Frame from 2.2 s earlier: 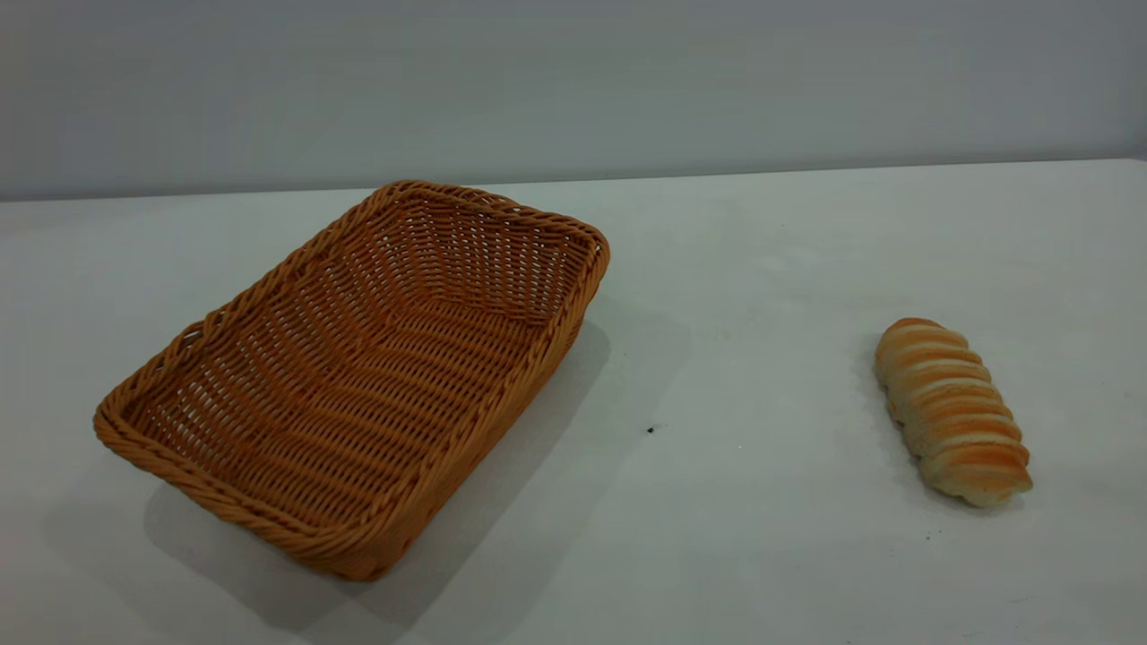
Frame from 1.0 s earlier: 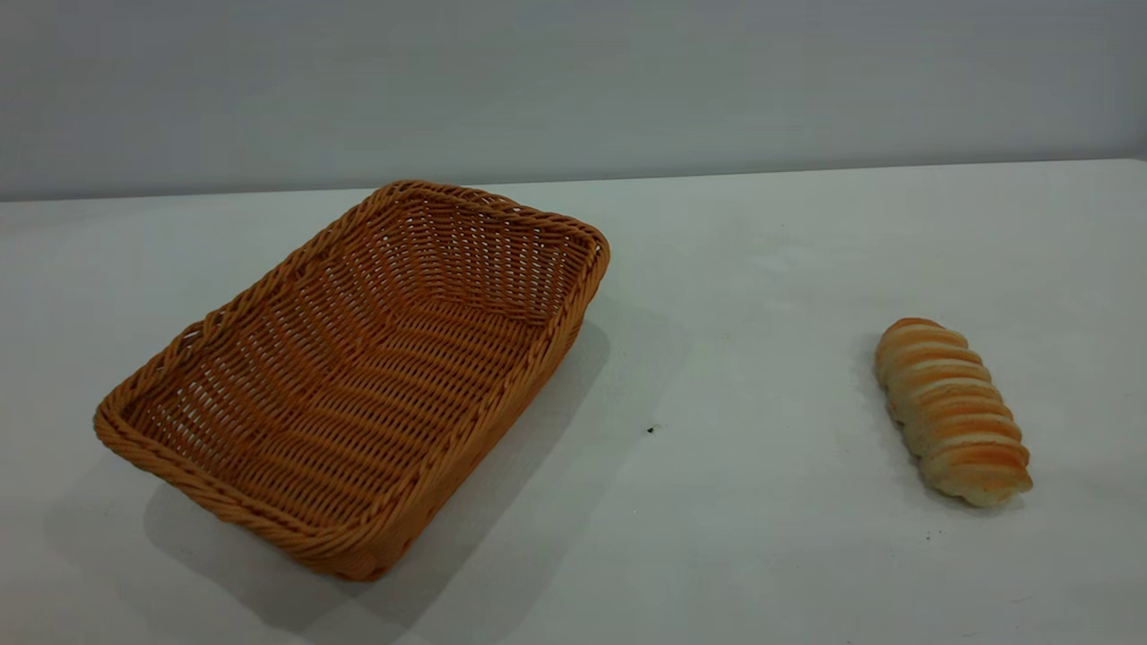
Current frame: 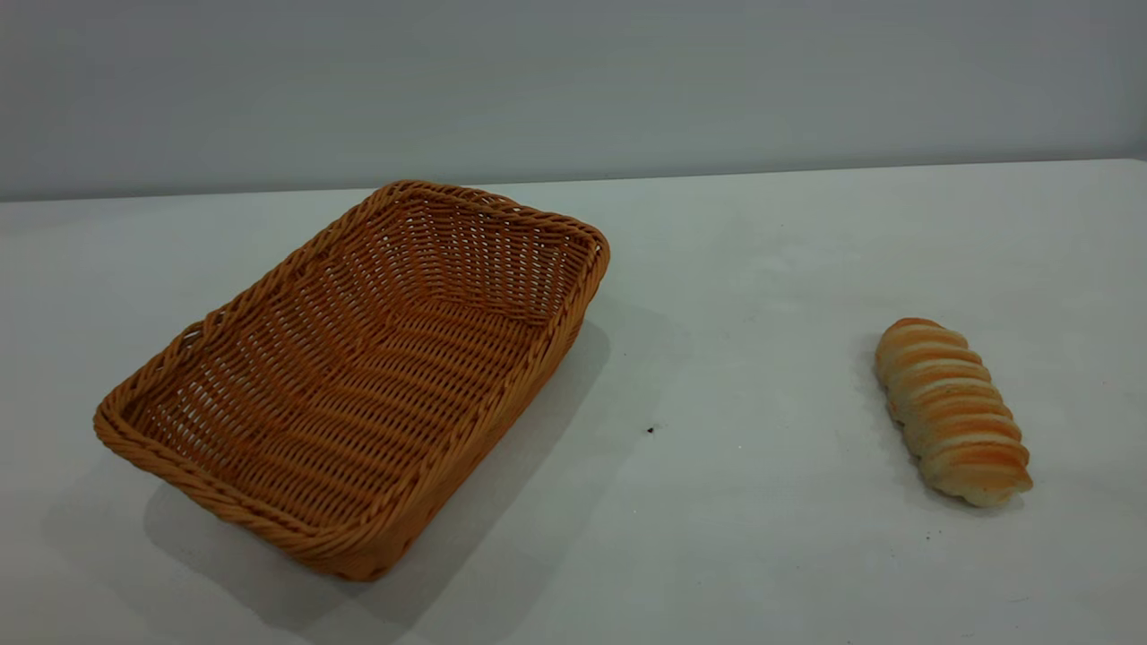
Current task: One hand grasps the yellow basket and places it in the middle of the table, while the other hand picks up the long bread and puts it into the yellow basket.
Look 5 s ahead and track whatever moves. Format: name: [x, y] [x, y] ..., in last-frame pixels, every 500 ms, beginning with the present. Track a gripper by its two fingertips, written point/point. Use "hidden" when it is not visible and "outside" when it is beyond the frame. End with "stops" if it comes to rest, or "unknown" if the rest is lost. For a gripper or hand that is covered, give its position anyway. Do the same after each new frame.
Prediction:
yellow-brown wicker basket: [360, 380] [360, 380] [360, 380] [360, 380] [360, 380] [360, 380] [360, 380] [370, 372] [403, 365] [446, 369] [479, 379]
robot's left gripper: outside outside outside outside outside [38, 431]/[134, 384] [82, 482]/[174, 433] [141, 478]/[222, 432] [195, 461]/[236, 435] [222, 429]/[241, 417] [244, 375]/[264, 366]

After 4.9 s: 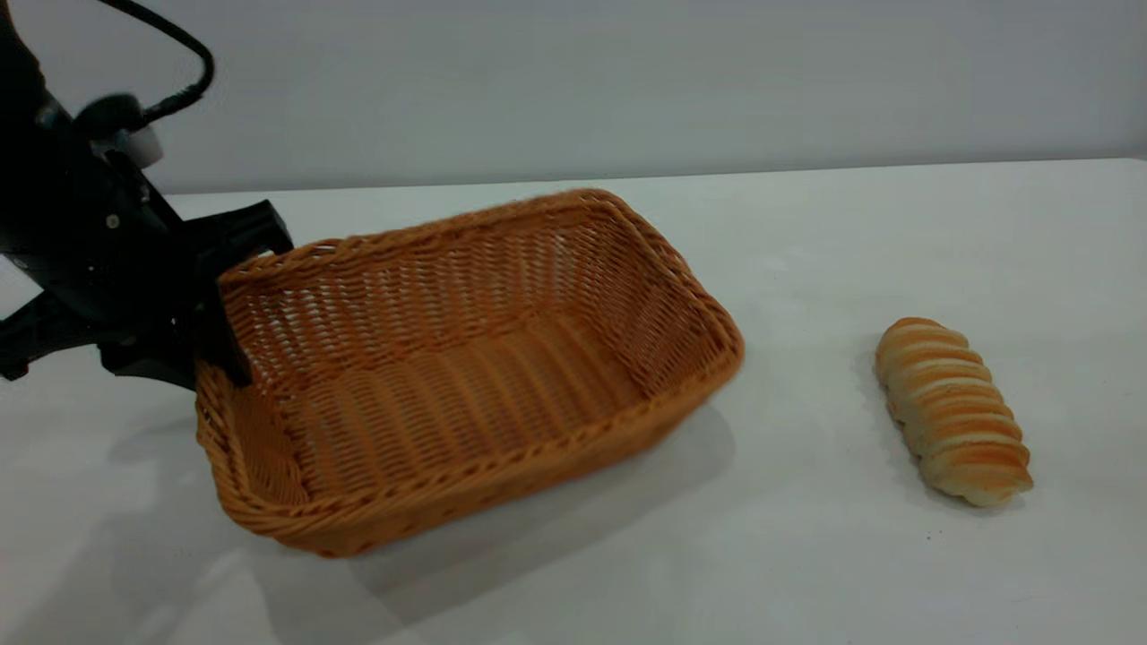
yellow-brown wicker basket: [462, 371] [531, 403] [570, 423] stops
robot's left gripper: [222, 382]/[243, 372] [322, 338]/[341, 331] [340, 379]/[358, 374] [313, 369]/[388, 349] [296, 325]/[369, 314] [282, 260]/[356, 250] [277, 235]/[352, 224] [271, 211]/[346, 199] stops
robot's right gripper: outside outside outside outside outside outside [999, 328]/[1094, 318] [915, 378]/[995, 370] [898, 376]/[972, 365] stops

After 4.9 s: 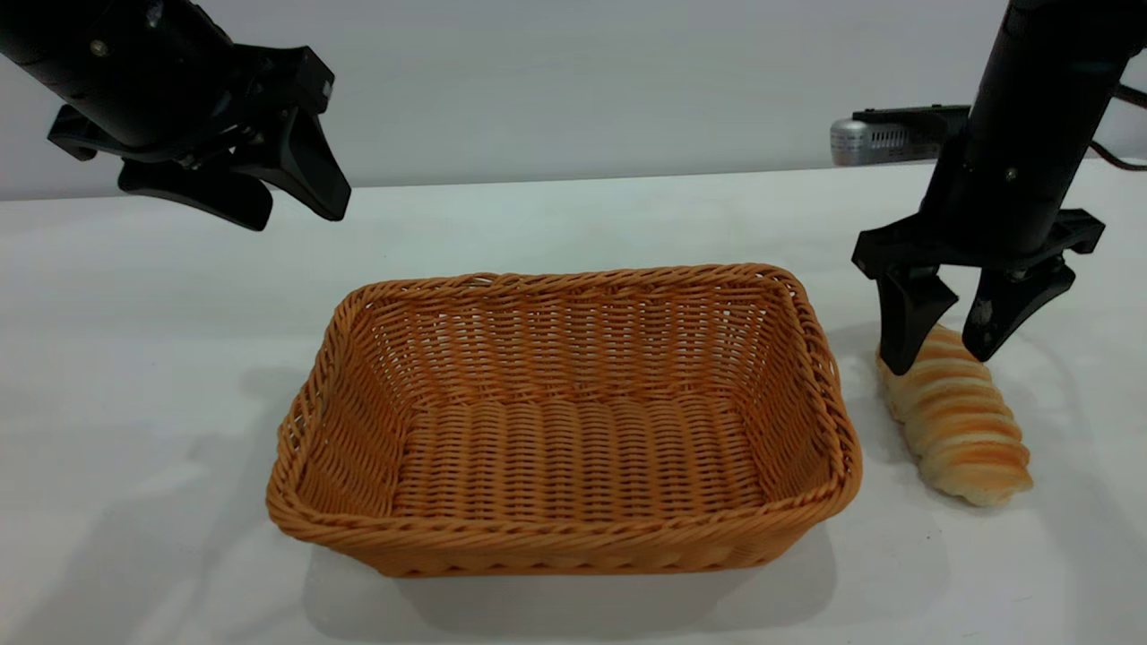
long ridged bread: [952, 410] [955, 414] [957, 416] [864, 355] [771, 294] [678, 234] [649, 310] [622, 392] [600, 460] stops
robot's left gripper: [268, 216]/[344, 206] [268, 219]/[343, 209] [268, 219]/[343, 209] [268, 219]/[343, 209] [260, 217]/[335, 212] [241, 144]/[319, 137] [160, 86]/[242, 79] outside outside outside outside
robot's right gripper: [892, 362]/[970, 349] [901, 433]/[976, 418] [935, 434]/[963, 428] [977, 387]/[984, 385] [955, 184]/[962, 183] [681, 231]/[687, 229] [611, 360]/[616, 357] [620, 362]/[651, 342] [636, 376]/[682, 341] [683, 237]/[731, 200] outside

